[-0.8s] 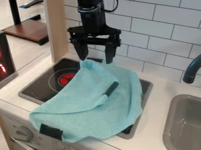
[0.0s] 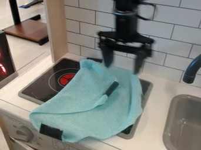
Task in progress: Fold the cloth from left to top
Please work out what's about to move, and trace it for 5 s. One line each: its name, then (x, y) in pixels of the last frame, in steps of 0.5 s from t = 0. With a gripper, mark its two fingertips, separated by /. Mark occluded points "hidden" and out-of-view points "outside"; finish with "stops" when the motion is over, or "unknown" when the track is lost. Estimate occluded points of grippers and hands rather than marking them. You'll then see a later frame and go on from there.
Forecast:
light blue cloth: (94, 103) (94, 103) (94, 103) (94, 103) (96, 104) (98, 105) (92, 106) (85, 105) (80, 105) (81, 105) (84, 105)
black robot gripper: (107, 67)/(136, 74) (120, 80)/(148, 89) (129, 93)/(156, 104) (133, 101)/(159, 113) (140, 105)/(154, 112) (143, 106)/(149, 110) (134, 95)/(139, 98) (102, 82)/(107, 85) (73, 87)/(78, 89) (69, 88)/(80, 91) (66, 88)/(84, 93)

